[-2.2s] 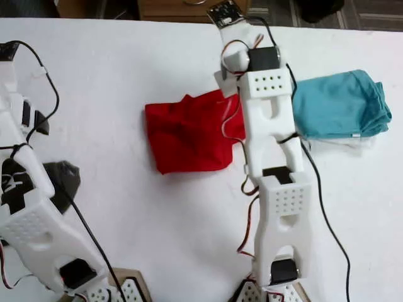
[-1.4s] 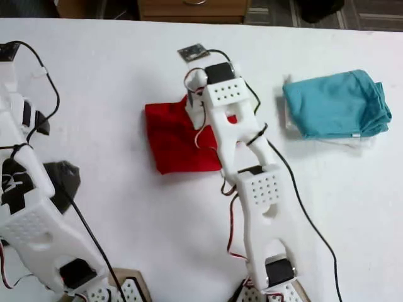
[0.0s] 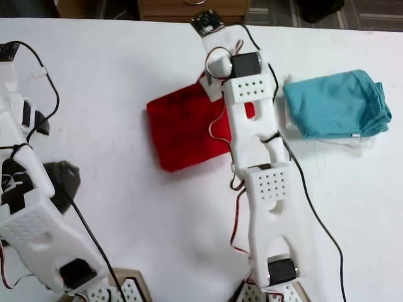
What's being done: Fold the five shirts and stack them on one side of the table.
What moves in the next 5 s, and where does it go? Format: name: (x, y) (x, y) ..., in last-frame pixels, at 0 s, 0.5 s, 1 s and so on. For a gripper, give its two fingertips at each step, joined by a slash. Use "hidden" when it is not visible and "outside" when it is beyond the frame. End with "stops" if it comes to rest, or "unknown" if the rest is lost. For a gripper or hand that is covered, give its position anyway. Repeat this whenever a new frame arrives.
left gripper: (48, 134)/(43, 132) (48, 134)/(43, 132) (48, 134)/(43, 132) (70, 122)/(64, 121) (110, 114)/(105, 113) (177, 124)/(172, 122) (172, 139)/(166, 136) (163, 133)/(157, 130) (142, 118)/(137, 116) (121, 116)/(115, 115) (117, 116)/(111, 115)
right gripper: (217, 101)/(222, 98) (225, 99)/(230, 96) (212, 111)/(218, 108) (233, 115)/(239, 112) (249, 115)/(255, 112) (236, 107)/(242, 105) (216, 107)/(223, 105) (221, 105)/(228, 102) (229, 107)/(235, 105) (223, 126)/(230, 124) (223, 137)/(230, 134)

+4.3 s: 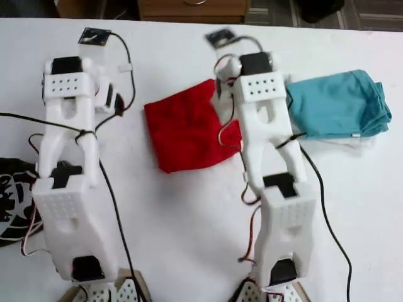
red shirt: (195, 127) (195, 127) (195, 127) (197, 123) (199, 119) (199, 119) (199, 119) (199, 118) (200, 113) stops
left gripper: (123, 116)/(117, 115) (118, 116)/(113, 115) (114, 116)/(109, 115) (113, 116)/(108, 115) (113, 116)/(108, 115) (134, 113)/(129, 111) (145, 120)/(140, 118) (128, 123)/(122, 121) (127, 125)/(120, 123) (144, 128)/(137, 126) (181, 146)/(175, 143)
right gripper: (223, 122)/(230, 120) (223, 133)/(230, 130) (222, 143)/(230, 140) (233, 132)/(241, 129) (247, 116)/(254, 113) (242, 101)/(249, 98) (209, 105)/(215, 103) (207, 103)/(213, 100) (208, 93)/(215, 90) (223, 103)/(229, 100) (226, 116)/(232, 114)

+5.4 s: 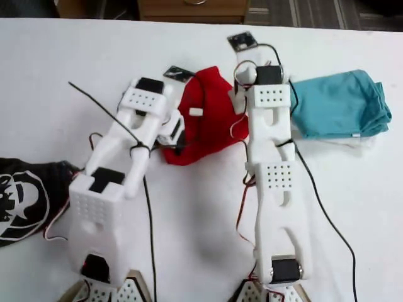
red shirt: (199, 118) (198, 118) (197, 120) (198, 122) (207, 120) (216, 127) (219, 126) (219, 127) (219, 133) (227, 130) (286, 100)
left gripper: (179, 155)/(173, 152) (140, 121)/(135, 120) (115, 121)/(110, 119) (106, 122)/(100, 121) (105, 123)/(99, 121) (105, 123)/(99, 121) (105, 123)/(99, 121) (104, 122)/(99, 121) (103, 118)/(97, 117) (101, 114)/(95, 113) (101, 113)/(95, 113)
right gripper: (237, 114)/(244, 111) (214, 107)/(220, 104) (209, 126)/(215, 123) (212, 125)/(218, 122) (225, 113)/(231, 109) (236, 118)/(244, 114) (235, 122)/(248, 115) (229, 126)/(248, 114) (228, 132)/(242, 124) (239, 127)/(247, 121) (296, 102)/(302, 97)

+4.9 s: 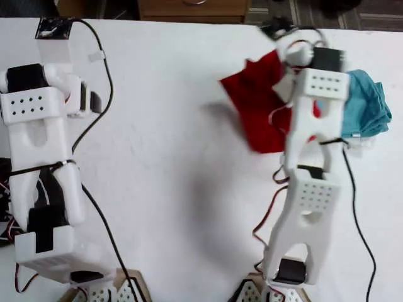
red shirt: (276, 102) (328, 94) (343, 102) (341, 97) (341, 98) stops
black shirt with white print: (30, 196) (30, 196) (30, 196) (30, 196) (30, 196) (30, 196) (30, 196) (30, 196) (30, 196) (30, 196) (42, 184)
left gripper: (101, 113)/(95, 113) (101, 113)/(95, 113) (101, 113)/(95, 113) (101, 113)/(95, 113) (101, 113)/(95, 113) (101, 113)/(95, 113) (99, 113)/(94, 113) (95, 113)/(89, 113) outside (13, 180)/(5, 184) (54, 153)/(48, 155)
right gripper: (285, 103)/(292, 98) (339, 101)/(345, 96) (349, 112)/(356, 108) (364, 94)/(373, 94) (356, 107)/(373, 107) (349, 98)/(365, 97) (310, 117)/(322, 114) (310, 107)/(320, 103) (298, 116)/(310, 111) (279, 165)/(290, 158) (274, 188)/(283, 183)

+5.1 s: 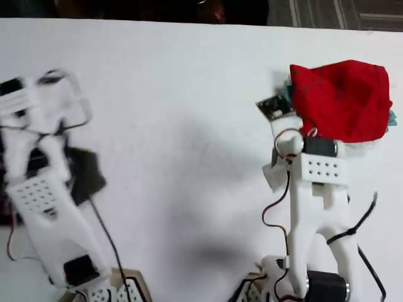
black shirt with white print: (45, 181) (99, 168) (125, 163) (132, 163) (140, 164) (139, 156) (137, 147) (137, 144) (141, 134) (159, 111) (167, 99)
left gripper: (65, 146)/(59, 147) (136, 155)/(131, 153) (145, 159)/(140, 156) (111, 160)/(106, 158) (78, 161)/(72, 160) (73, 137)/(68, 136) (76, 107)/(71, 105) (77, 101)/(72, 99) (77, 100)/(72, 98) (76, 92)/(71, 90) (65, 74)/(59, 73)
right gripper: (274, 191)/(283, 186) (267, 210)/(276, 206) (264, 217)/(273, 213) (264, 216)/(273, 213) (264, 216)/(273, 212) (246, 210)/(256, 202) (222, 203)/(235, 191) (197, 201)/(210, 185) (210, 165)/(217, 159) (248, 116)/(254, 112) (268, 90)/(275, 84)

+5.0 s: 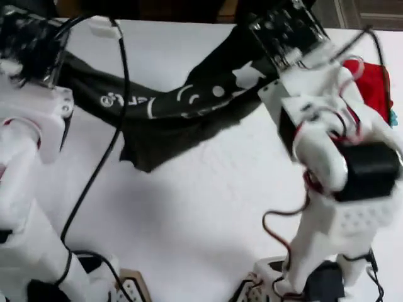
black shirt with white print: (167, 99) (162, 112) (157, 122) (150, 120) (151, 119) (151, 118) (151, 119) (151, 120) (152, 121) (160, 123) (160, 124)
left gripper: (65, 74)/(59, 73) (67, 95)/(61, 95) (70, 115)/(64, 115) (79, 132)/(71, 132) (66, 145)/(59, 147) (64, 150)/(57, 152) (70, 143)/(57, 145) (77, 130)/(56, 132) (85, 128)/(58, 127) (90, 170)/(71, 157) (87, 181)/(76, 172)
right gripper: (268, 90)/(275, 84) (240, 102)/(247, 97) (211, 119)/(217, 113) (175, 158)/(184, 145) (154, 182)/(164, 170) (147, 193)/(157, 183) (165, 178)/(174, 169) (198, 147)/(205, 140) (226, 123)/(232, 118) (239, 127)/(245, 122) (242, 128)/(247, 123)

